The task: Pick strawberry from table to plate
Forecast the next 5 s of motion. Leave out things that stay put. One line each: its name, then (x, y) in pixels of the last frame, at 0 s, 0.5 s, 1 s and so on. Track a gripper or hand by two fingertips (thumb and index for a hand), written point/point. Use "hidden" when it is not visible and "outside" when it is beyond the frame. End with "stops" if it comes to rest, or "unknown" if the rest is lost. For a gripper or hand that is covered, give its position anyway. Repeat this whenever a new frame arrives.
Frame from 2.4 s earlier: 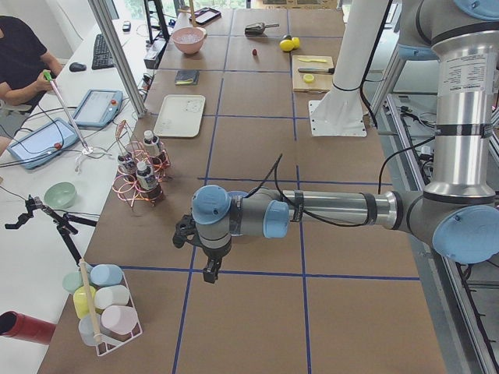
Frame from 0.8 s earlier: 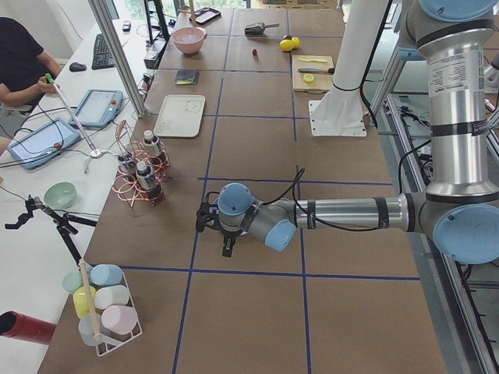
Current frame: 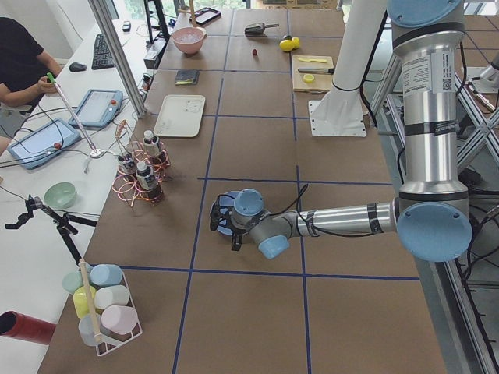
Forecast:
blue plate: (236, 212) (236, 205) (236, 198) (235, 191) (237, 160) (240, 126) (243, 107) (247, 111) stops
human hand on the left: (49, 77)/(57, 85) (50, 77)/(58, 85) (51, 77)/(59, 85) (52, 77)/(61, 85) (54, 77)/(63, 85) (57, 77)/(65, 85) (60, 77)/(68, 84) (64, 76)/(71, 83) (62, 77)/(69, 84) stops
robot's left gripper: (234, 245)/(237, 223) (230, 245)/(232, 227) (230, 235)/(230, 234) (233, 214)/(233, 213) (219, 163)/(219, 162) (238, 126)/(238, 126) (251, 119)/(251, 118) (253, 124)/(253, 123) (254, 122)/(251, 114) (250, 117)/(245, 101) (248, 116)/(243, 100)
robot's right gripper: (244, 1)/outside (243, 1)/outside (242, 1)/outside (242, 0)/outside (243, 2)/outside (238, 13)/(239, 8) (236, 29)/(238, 24) (236, 31)/(238, 26) (236, 36)/(238, 30) (243, 46)/(244, 39) (252, 52)/(253, 45)

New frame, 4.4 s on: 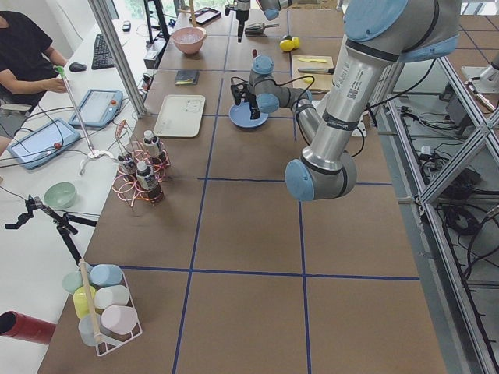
red strawberry: (255, 52) hidden hidden hidden hidden (246, 48) (246, 61) (247, 80) (247, 97) (247, 105) (246, 113)
robot's left gripper: (252, 119)/(247, 104) (248, 116)/(243, 100) (247, 117)/(242, 100) (247, 117)/(242, 101) (247, 117)/(242, 101) (238, 120)/(234, 103) (216, 135)/(216, 117) (203, 159)/(207, 142) (190, 183)/(199, 166) (188, 191)/(198, 173) (188, 192)/(198, 174)
robot's right gripper: (240, 43)/(241, 36) (250, 50)/(251, 43) (253, 54)/(254, 47) (253, 54)/(253, 51) (252, 53)/(252, 50) (248, 51)/(248, 49) (244, 57)/(244, 55) (245, 83)/(246, 80) (247, 101)/(248, 97) (247, 111)/(248, 107) (245, 115)/(245, 111)

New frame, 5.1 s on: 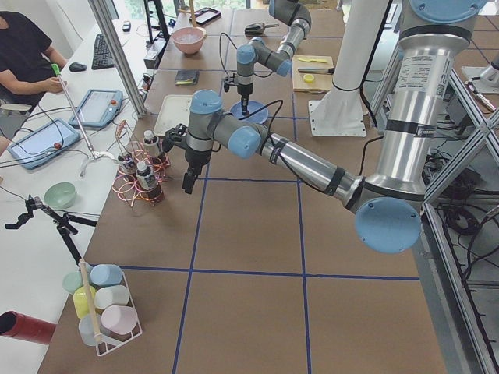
robot's left gripper: (188, 192)/(198, 174) (188, 192)/(198, 175) (188, 194)/(198, 176) (192, 208)/(202, 189) (195, 244)/(206, 220) (215, 274)/(225, 248) stops
robot's right gripper: (245, 115)/(245, 111) (243, 117)/(244, 108) (233, 93)/(236, 83) (231, 48)/(232, 39) (239, 18)/(237, 10) (247, 5)/outside (250, 5)/outside stops

